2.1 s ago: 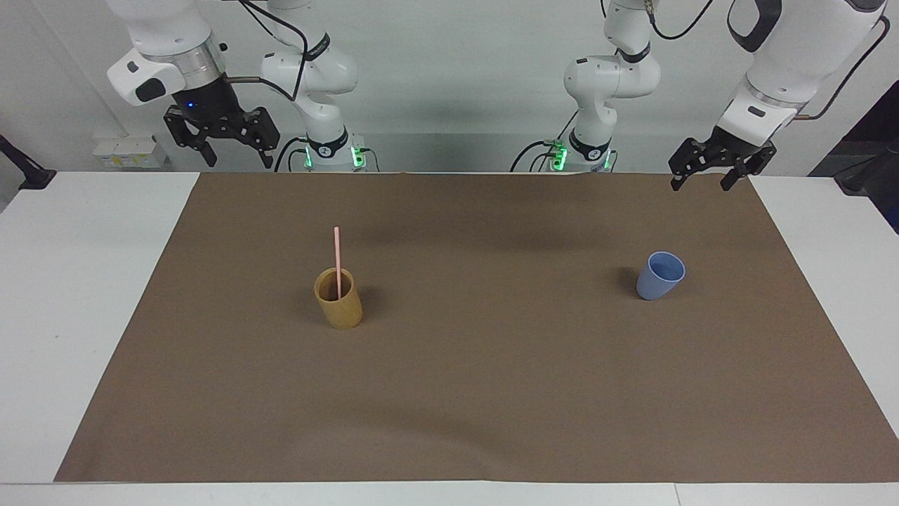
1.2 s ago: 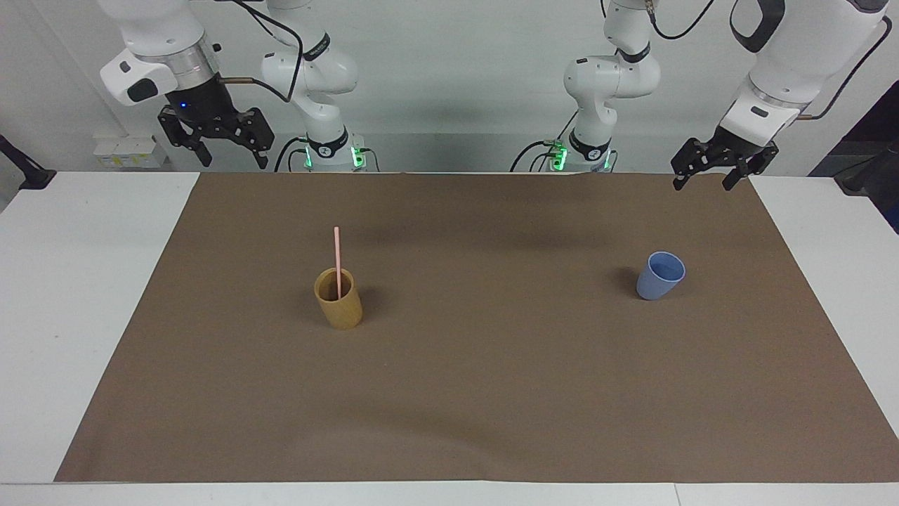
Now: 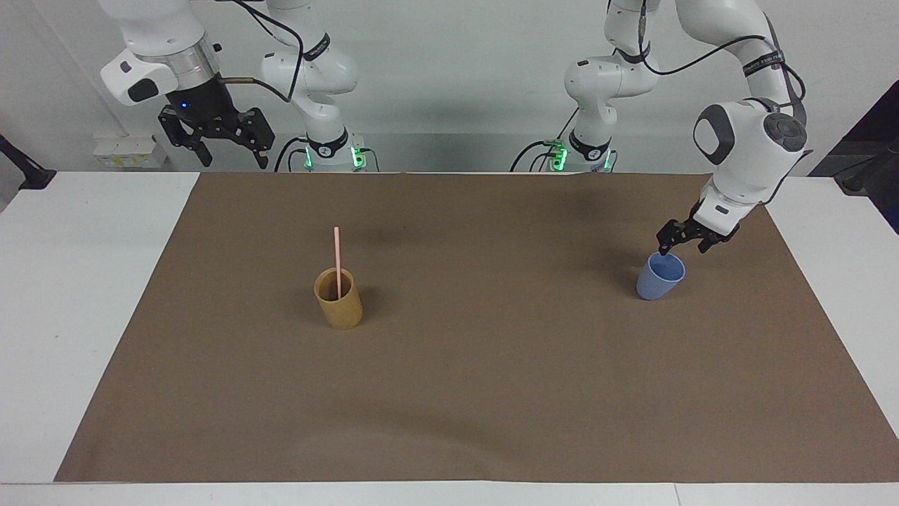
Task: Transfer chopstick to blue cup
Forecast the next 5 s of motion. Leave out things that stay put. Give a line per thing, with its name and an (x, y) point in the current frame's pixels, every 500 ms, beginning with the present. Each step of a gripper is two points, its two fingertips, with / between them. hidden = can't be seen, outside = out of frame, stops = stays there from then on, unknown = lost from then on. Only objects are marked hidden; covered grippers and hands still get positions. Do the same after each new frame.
blue cup: (660, 275) (660, 275) (660, 275) (657, 273) (642, 277) (552, 275) (535, 274) (518, 278) stops
robot's left gripper: (664, 252)/(701, 249) (667, 259)/(703, 256) (670, 266)/(694, 264) (676, 268)/(678, 268) (659, 271)/(661, 271) (568, 270)/(571, 269) (551, 269)/(553, 268) (532, 275)/(535, 274) (524, 278)/(543, 275) (545, 255)/(584, 249) (666, 208)/(707, 207)
robot's right gripper: (210, 162)/(263, 164) (210, 162)/(263, 164) (210, 162)/(262, 164) (206, 162)/(258, 165) (206, 162)/(258, 165) (206, 163)/(258, 166) (218, 184)/(269, 186) (272, 210)/(321, 208) (302, 231)/(346, 230) (318, 233)/(353, 231) (324, 234)/(348, 233)

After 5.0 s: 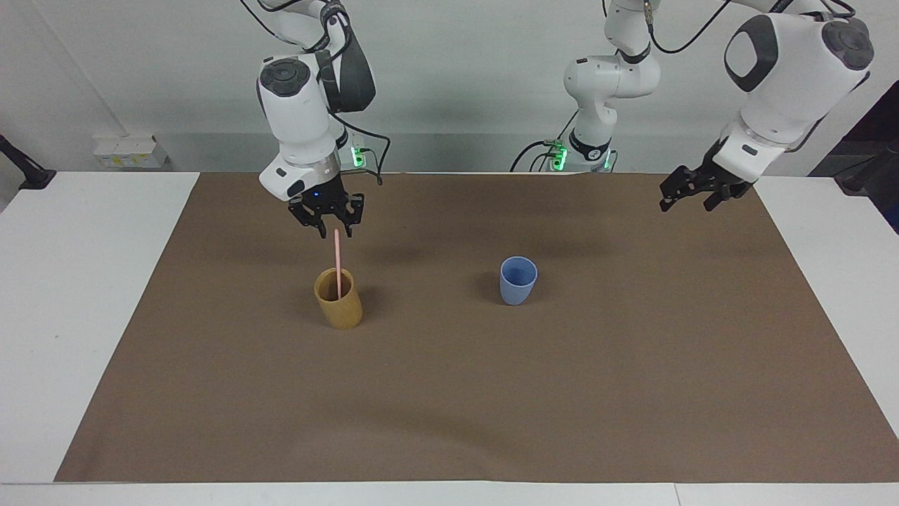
pink chopstick: (339, 273) (339, 273) (340, 273) (339, 273) (333, 262) (330, 236) (366, 207) (425, 202) (485, 209) (518, 221) (527, 229)
robot's left gripper: (666, 208)/(707, 207) (680, 205)/(722, 205) stops
robot's right gripper: (324, 234)/(348, 233) (327, 237)/(346, 236) (334, 236)/(338, 236) (332, 236)/(336, 235) (322, 219)/(326, 219) (319, 184)/(323, 184) (352, 155)/(356, 156) (423, 149)/(426, 149) (496, 161)/(499, 162) (524, 175)/(527, 176) (533, 186)/(536, 187)

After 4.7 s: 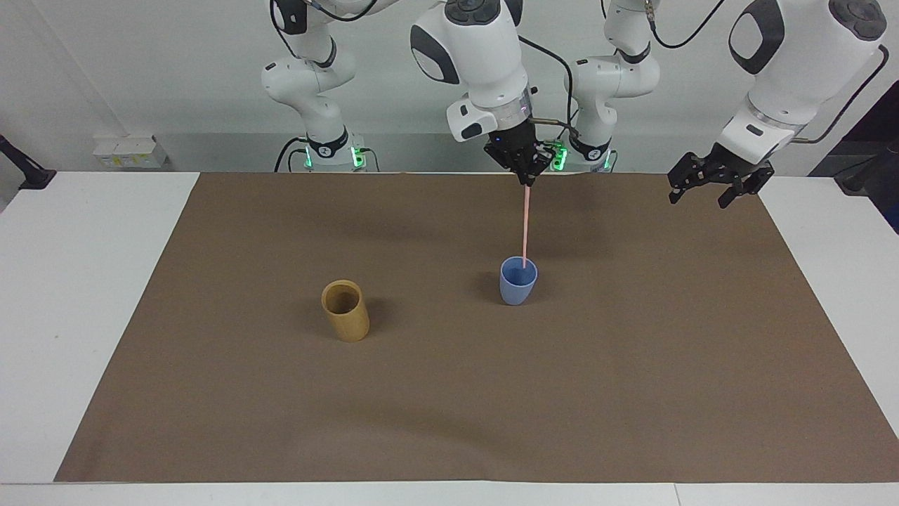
pink chopstick: (525, 225) (528, 233) (526, 242) (520, 252) (515, 255) stops
robot's right gripper: (526, 181)/(529, 182) (530, 190)/(533, 191) (528, 198)/(531, 199) (520, 211)/(523, 212) (516, 214)/(524, 217) (500, 209)/(537, 220) (492, 212)/(532, 222) (453, 208)/(497, 217) (346, 193)/(394, 199) (266, 180)/(318, 184) (239, 168)/(292, 171)

